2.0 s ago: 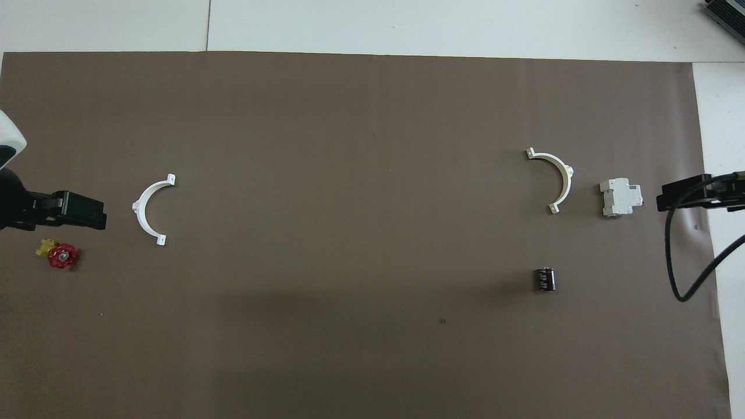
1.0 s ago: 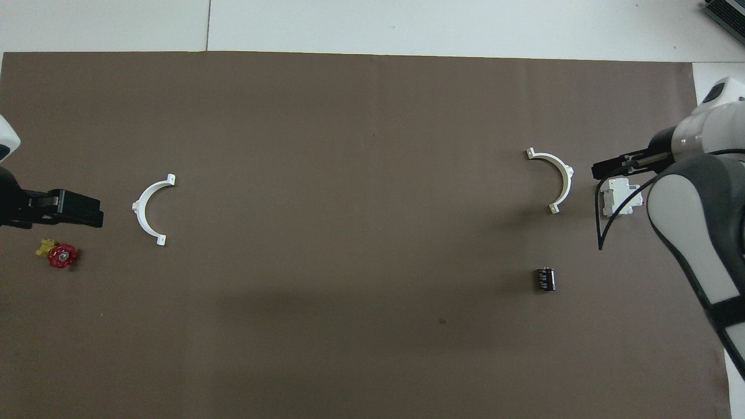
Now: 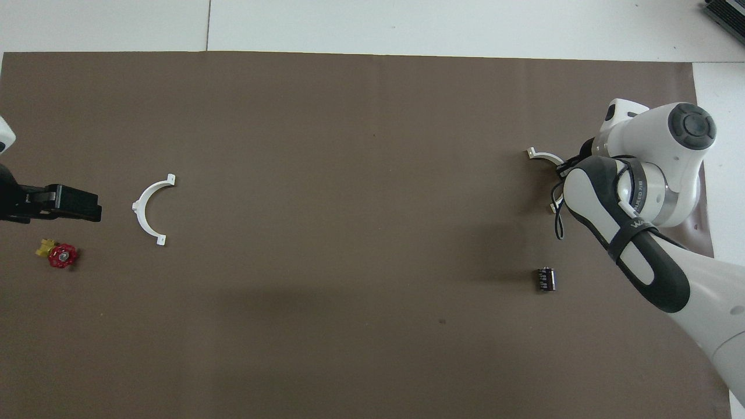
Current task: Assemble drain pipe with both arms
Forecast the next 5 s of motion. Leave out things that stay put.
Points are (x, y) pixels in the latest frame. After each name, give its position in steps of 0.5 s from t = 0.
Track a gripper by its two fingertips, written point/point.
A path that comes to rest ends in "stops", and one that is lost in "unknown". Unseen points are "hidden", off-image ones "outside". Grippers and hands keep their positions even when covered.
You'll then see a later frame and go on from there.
white half-ring pipe clamp: (553, 179) (534, 174) (454, 181) (397, 201) (371, 214) stops
robot's left gripper: (93, 213)/(25, 215) (93, 213)/(25, 215) (93, 213)/(25, 215) (93, 213)/(25, 215) (93, 212)/(26, 214) (93, 212)/(26, 214) (94, 212)/(26, 214) (94, 212)/(26, 214) (93, 211)/(25, 213) (91, 202)/(27, 206) (117, 201)/(64, 213)
robot's right gripper: (569, 163)/(558, 170) (539, 160)/(531, 163) (422, 188)/(414, 189) (394, 199)/(385, 201) (387, 208)/(379, 210) (387, 208)/(379, 210) (390, 207)/(372, 212) (430, 181)/(386, 181) (541, 170)/(492, 166) (642, 183)/(590, 182) (719, 195)/(656, 197)

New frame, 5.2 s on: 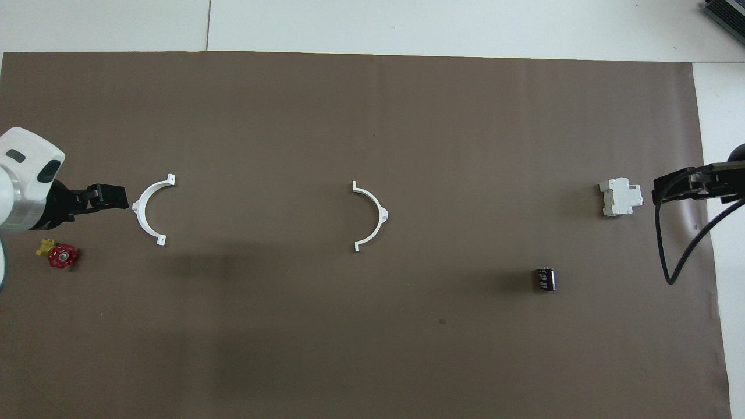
white half-ring pipe clamp: (153, 210) (153, 210) (153, 210) (153, 210) (153, 209) (156, 207) (186, 198) (266, 200) (303, 215) (324, 205) (330, 209)
robot's left gripper: (131, 202)/(84, 217) (130, 217)/(89, 235) (160, 213)/(122, 231) (160, 213)/(122, 231) (160, 217)/(131, 231) (148, 221)/(145, 223) (170, 206)/(167, 208) (258, 213)/(256, 215) (307, 231)/(305, 233) (321, 219)/(318, 221) (327, 224)/(325, 226)

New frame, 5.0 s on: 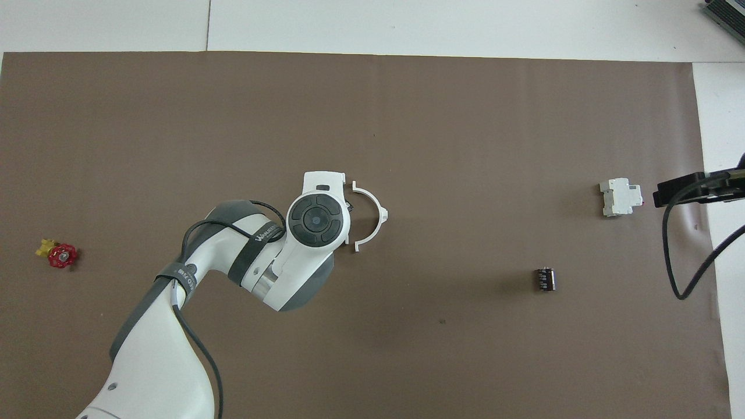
robot's left gripper: (327, 224)/(325, 226) (331, 230)/(329, 232) (332, 231)/(330, 233) (338, 232)/(336, 234) (339, 230)/(334, 235) (350, 219)/(323, 246) (337, 212)/(307, 240) (224, 200)/(173, 223) (90, 205)/(28, 217) (78, 210)/(17, 217) (82, 198)/(22, 202)

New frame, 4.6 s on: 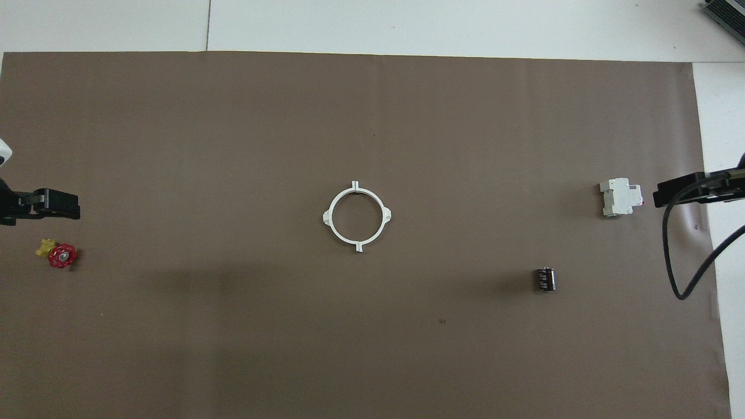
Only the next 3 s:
robot's left gripper: (72, 211)/(10, 218) (85, 191)/(24, 194) (81, 187)/(18, 188) (77, 186)/(13, 188) stops

